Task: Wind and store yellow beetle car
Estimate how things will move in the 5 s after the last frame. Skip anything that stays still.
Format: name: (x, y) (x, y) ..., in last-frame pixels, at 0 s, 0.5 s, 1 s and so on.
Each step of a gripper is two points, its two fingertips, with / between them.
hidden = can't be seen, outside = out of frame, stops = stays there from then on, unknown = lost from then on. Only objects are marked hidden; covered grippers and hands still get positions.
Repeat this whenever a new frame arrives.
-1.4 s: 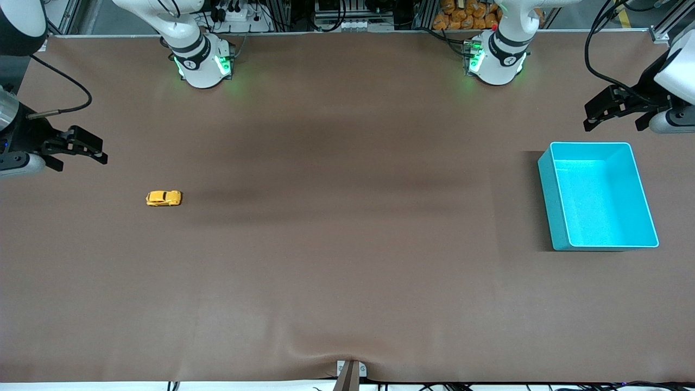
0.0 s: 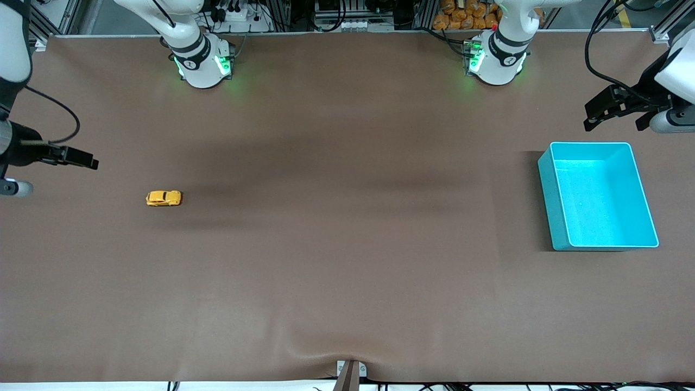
robot's right gripper: (59, 160)/(95, 163) (70, 164)/(101, 178) (105, 170)/(127, 192) (131, 177)/(138, 205) (145, 180)/(144, 208) (154, 183)/(151, 210) (156, 183)/(152, 210) (159, 184)/(155, 209) (161, 186)/(158, 207) stops

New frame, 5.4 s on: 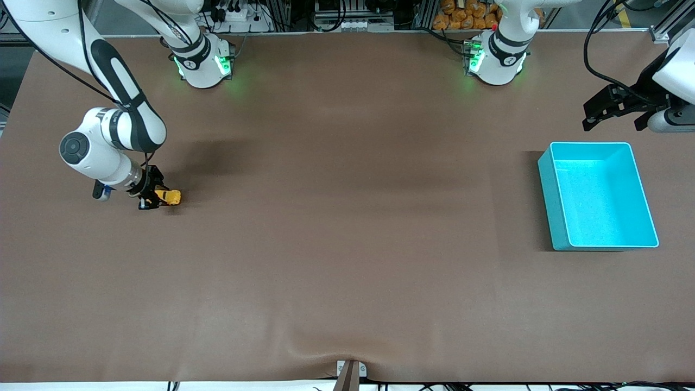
yellow beetle toy car: (164, 197) (162, 197) (153, 197) (144, 197) (135, 197) (124, 195) (113, 195) (109, 195) (143, 196) (250, 192) (403, 185)
robot's right gripper: (165, 190)/(163, 201) (163, 189)/(161, 201) (155, 189)/(153, 201) (144, 189)/(141, 201) (135, 189)/(132, 201) (124, 189)/(121, 200) (110, 188)/(108, 199) (109, 188)/(106, 199) (104, 178)/(100, 200) (50, 162)/(44, 195) (43, 167)/(40, 202)

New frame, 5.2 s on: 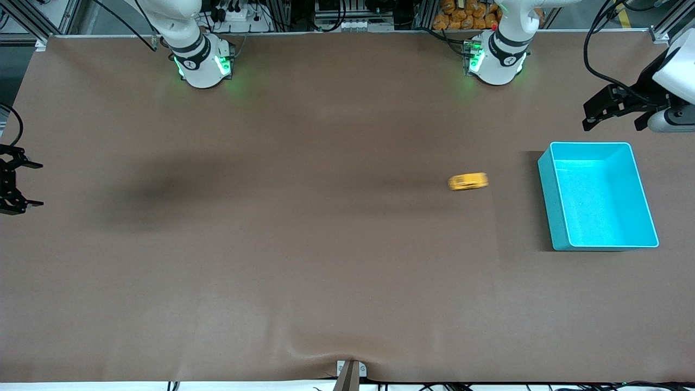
yellow beetle toy car: (468, 181) (520, 173) (520, 173) (520, 173) (520, 173) (520, 173) (520, 173) (520, 173) (520, 173) (522, 174) (508, 182)
robot's left gripper: (587, 127)/(634, 126) (587, 127)/(634, 126) (579, 129)/(625, 128) (562, 139)/(604, 139) (529, 166)/(565, 159) (509, 167)/(536, 152) (512, 169)/(528, 147) (523, 184)/(526, 157) (517, 185)/(517, 160) (523, 183)/(522, 168) (504, 190)/(504, 177)
robot's right gripper: (40, 167)/(41, 202) (68, 181)/(88, 207) (73, 180)/(105, 191) (74, 179)/(109, 179) (62, 165)/(99, 162) (66, 166)/(105, 161) (61, 167)/(100, 162) (55, 168)/(95, 163) (48, 167)/(90, 163) stops

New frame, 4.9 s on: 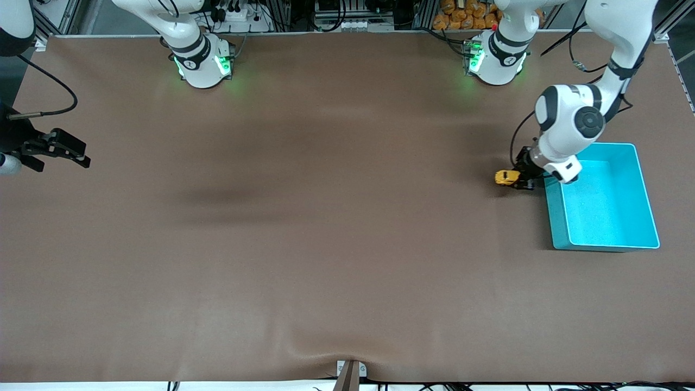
yellow beetle toy car: (511, 178) (500, 193) (538, 203) (571, 205) (593, 210) (596, 212) (589, 210) (582, 209) stops
robot's left gripper: (513, 186)/(513, 174) (500, 202)/(503, 189) (538, 213)/(543, 200) (568, 214)/(578, 203) (588, 212)/(602, 207) (598, 216)/(612, 214) (582, 213)/(596, 211) (574, 210)/(594, 209) (587, 217)/(618, 217) (606, 211)/(643, 212) (577, 186)/(618, 188)

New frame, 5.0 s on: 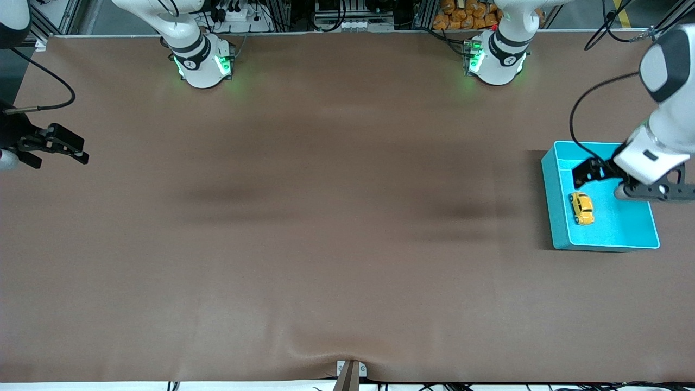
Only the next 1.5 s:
robot's left gripper: (577, 186)/(618, 188) (585, 137)/(631, 139) (594, 120)/(641, 123) (591, 121)/(638, 124)

